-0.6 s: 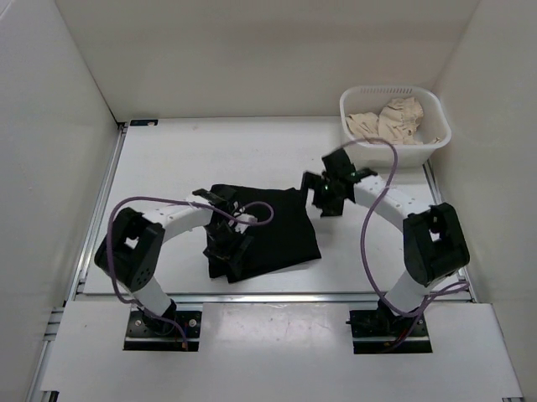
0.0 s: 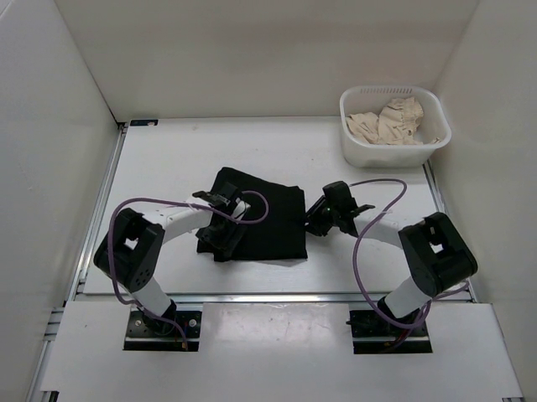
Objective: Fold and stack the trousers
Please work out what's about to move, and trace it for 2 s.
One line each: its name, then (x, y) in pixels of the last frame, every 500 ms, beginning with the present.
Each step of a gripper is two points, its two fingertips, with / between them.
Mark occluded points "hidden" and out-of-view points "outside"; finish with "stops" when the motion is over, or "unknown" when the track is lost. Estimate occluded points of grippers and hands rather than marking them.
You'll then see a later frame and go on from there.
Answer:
robot's left gripper: (209, 245)/(228, 255) (208, 233)/(230, 245) (116, 200)/(146, 194) (102, 222)/(132, 213) (102, 227)/(132, 218)
robot's right gripper: (298, 220)/(303, 226) (301, 204)/(320, 222) (354, 193)/(381, 207) (379, 201)/(409, 213) (380, 204)/(412, 215)

